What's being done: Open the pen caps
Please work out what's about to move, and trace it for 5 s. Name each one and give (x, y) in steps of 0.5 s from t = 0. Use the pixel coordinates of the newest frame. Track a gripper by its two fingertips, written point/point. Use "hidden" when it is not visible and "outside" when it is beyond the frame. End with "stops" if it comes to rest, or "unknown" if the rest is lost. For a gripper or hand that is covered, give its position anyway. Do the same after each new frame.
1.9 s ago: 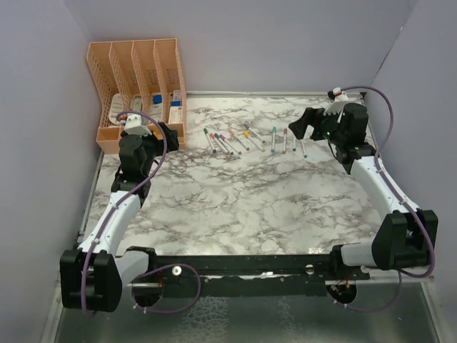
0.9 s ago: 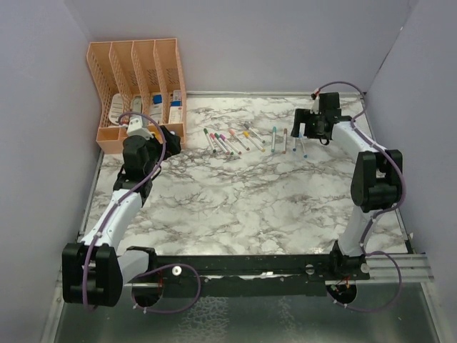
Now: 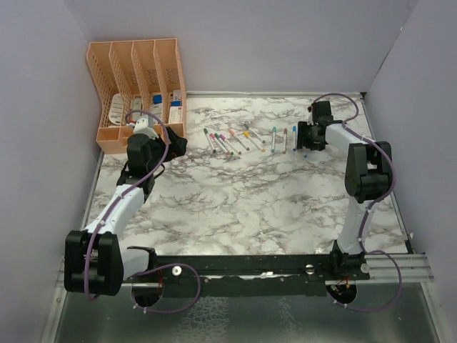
white pen with light blue end: (303, 146) (304, 144) (305, 141) (298, 142) (276, 147) (254, 152) (248, 154) (247, 154) (248, 155) (252, 157) (260, 170)
robot's left gripper: (166, 145)/(186, 139) (167, 145)/(186, 139) (171, 142)/(190, 137) (195, 135)/(211, 130) (226, 132)/(240, 128) (236, 137)/(246, 135) (240, 137)/(246, 135) (244, 136)/(246, 135) (246, 137)/(247, 137) (251, 141)/(252, 141) (246, 136)/(248, 135)
robot's right gripper: (298, 148)/(311, 149) (302, 148)/(307, 148) (304, 148)/(305, 148) (298, 130)/(299, 130) (261, 148)/(262, 147) (249, 155)/(250, 155) (247, 156)/(247, 156) (246, 156)/(247, 155) (241, 159)/(250, 151) (244, 156)/(245, 155) (251, 164)/(252, 163)

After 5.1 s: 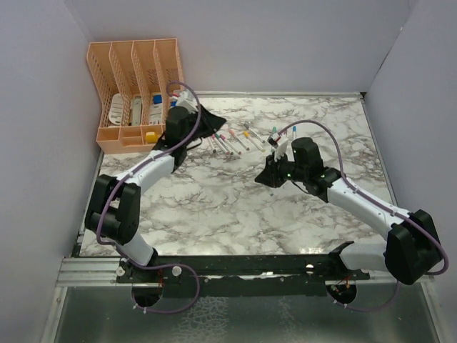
white pen with light blue end: (267, 182) (273, 184) (276, 178) (275, 182) stops
robot's left gripper: (225, 121)/(226, 120) (214, 152)/(216, 151) (198, 176)/(201, 176) (197, 181)/(199, 181) (193, 180)/(201, 181) (189, 158)/(206, 158) (188, 146)/(212, 145) stops
robot's right gripper: (256, 178)/(257, 177) (265, 180)/(266, 180) (271, 174)/(273, 174) (273, 178)/(274, 178) (267, 177)/(275, 176) (267, 147)/(288, 146) (282, 132)/(300, 133) (289, 133)/(305, 134) (291, 135)/(304, 136) (293, 138)/(300, 139) (301, 144)/(302, 144)

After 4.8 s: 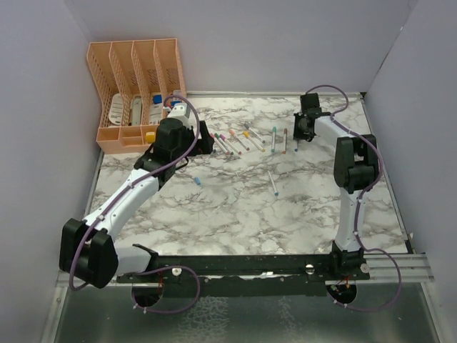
white pen with blue end: (296, 139) (291, 134) (271, 146) (254, 159) (249, 162) (249, 162) (248, 162) (248, 161) (248, 161) (257, 171) (274, 179)
blue pen cap: hidden (284, 117) (265, 132) hidden hidden hidden hidden hidden hidden hidden hidden
robot's left gripper: (191, 141)/(213, 140) (200, 150)/(219, 147) (228, 140)/(243, 136) (237, 145)/(251, 141) (242, 143)/(250, 140) (243, 145)/(249, 143) (245, 142)/(247, 142) (246, 142)/(247, 141) (247, 142)/(248, 141) (243, 133)/(245, 132) (218, 123)/(220, 122)
robot's right gripper: (296, 139)/(297, 139) (302, 130)/(303, 130) (262, 150)/(263, 150) (249, 158)/(250, 158) (246, 160)/(246, 159) (245, 158)/(246, 157) (246, 159)/(246, 158) (241, 160)/(251, 154) (243, 160)/(247, 158) (246, 159)/(247, 158) (269, 178)/(270, 177)

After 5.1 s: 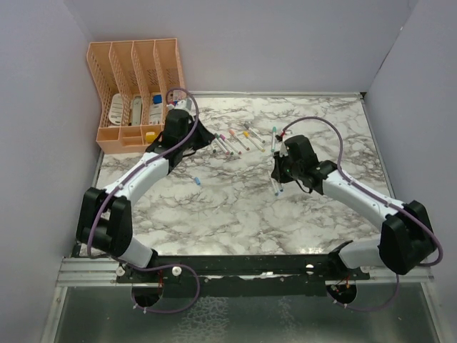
white pen with blue end: (277, 177) (287, 173) (287, 174) (286, 176) (285, 178) (284, 180) stops
robot's left gripper: (211, 136)/(213, 136) (190, 173)/(192, 172) (197, 167)/(199, 167) (206, 170)/(208, 170) (204, 168)/(206, 167) (199, 166)/(201, 166) (193, 165)/(203, 163) (183, 161)/(200, 158) (179, 148)/(203, 143) (183, 150)/(206, 145) (184, 150)/(206, 146)
robot's right gripper: (274, 174)/(275, 174) (286, 170)/(288, 169) (286, 171)/(287, 171) (283, 173)/(285, 173) (283, 176)/(285, 176) (283, 178)/(284, 178) (279, 178)/(285, 177) (270, 146)/(285, 145) (275, 133)/(289, 134) (283, 138)/(294, 139) (284, 141)/(292, 142)

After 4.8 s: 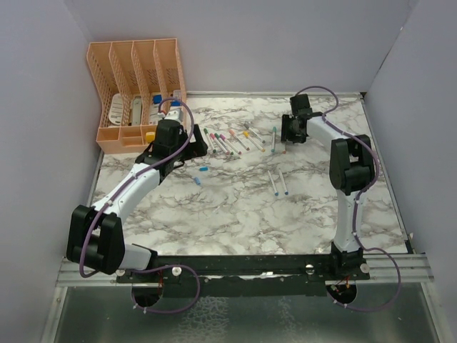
white pen with brown end: (284, 141) (289, 144) (289, 147) (259, 147) (246, 151) (244, 154) (243, 156) (242, 157) (243, 159) (247, 164) (259, 171)
brown pen cap: hidden hidden (287, 135) (251, 134) hidden hidden (236, 146) (236, 147) (237, 148) (237, 145) (234, 136)
robot's left gripper: (184, 150)/(206, 146) (184, 149)/(206, 144) (191, 145)/(212, 139) (218, 138)/(237, 131) (231, 140)/(247, 134) (235, 143)/(244, 138) (237, 140)/(242, 138) (239, 139)/(241, 138) (242, 141)/(244, 140) (242, 141)/(244, 140) (211, 105)/(213, 104)
robot's right gripper: (283, 141)/(293, 142) (288, 142)/(290, 142) (292, 141)/(293, 141) (259, 145)/(260, 145) (244, 153)/(245, 152) (241, 155)/(242, 154) (241, 157)/(241, 157) (240, 157)/(241, 157) (236, 159)/(244, 154) (238, 156)/(239, 156) (255, 183)/(255, 182)

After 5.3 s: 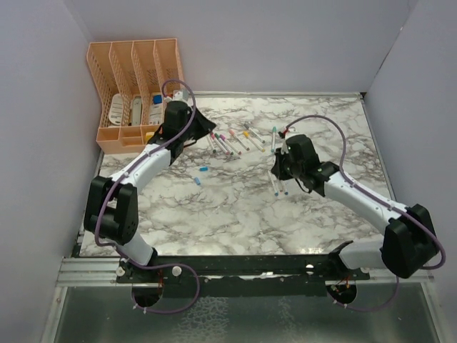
white pen with brown end: (276, 177) (292, 168) (293, 171) (291, 175) stops
robot's left gripper: (212, 125)/(213, 124) (196, 160)/(199, 160) (196, 169)/(198, 169) (195, 172)/(197, 172) (192, 171)/(194, 171) (189, 174)/(192, 173) (180, 174)/(194, 172) (173, 147)/(196, 141) (177, 155)/(199, 148) (178, 155)/(200, 149) (180, 158)/(201, 151)
robot's right gripper: (275, 169)/(276, 169) (293, 160)/(294, 160) (291, 171)/(293, 171) (285, 171)/(291, 170) (284, 171)/(296, 171) (276, 148)/(295, 148) (266, 128)/(288, 128) (269, 125)/(287, 126) (269, 125)/(287, 126) (271, 130)/(285, 131) (271, 139)/(283, 139)

